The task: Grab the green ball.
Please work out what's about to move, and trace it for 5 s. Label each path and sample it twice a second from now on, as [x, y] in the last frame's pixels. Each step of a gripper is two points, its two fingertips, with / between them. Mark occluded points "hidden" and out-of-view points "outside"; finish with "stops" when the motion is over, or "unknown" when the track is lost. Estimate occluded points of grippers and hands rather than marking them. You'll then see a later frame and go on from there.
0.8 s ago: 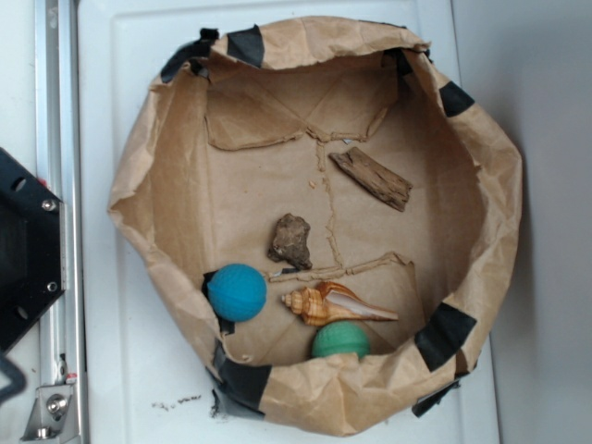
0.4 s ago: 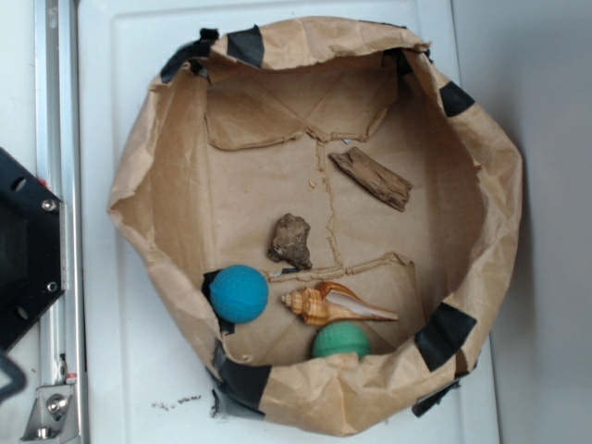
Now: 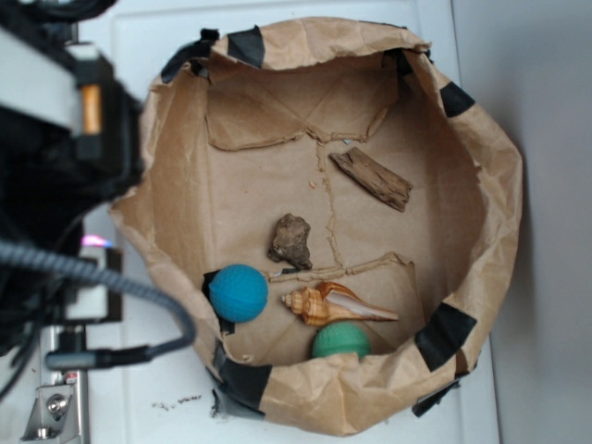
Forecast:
robot's right gripper: [99, 167]/[90, 314] [134, 150]/[107, 295] [256, 144]/[229, 282] [384, 164]/[316, 269] [408, 186]/[325, 253] [378, 226]/[288, 265] [376, 290]/[286, 310] [380, 317]/[288, 338] [380, 317]/[288, 338] [390, 326]/[300, 344] [380, 361]/[292, 376]

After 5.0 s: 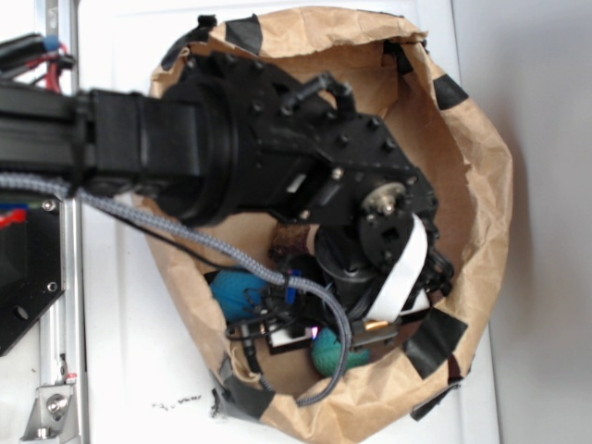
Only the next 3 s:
green ball: [340, 349] [338, 352] [335, 356] [343, 347] [351, 335] hidden hidden
robot's right gripper: [380, 361]/[292, 376] [378, 383]/[291, 393] [356, 405]/[283, 413] [345, 403]/[292, 410] [346, 318]/[298, 346] [290, 262]/[264, 313] [279, 237]/[272, 298]

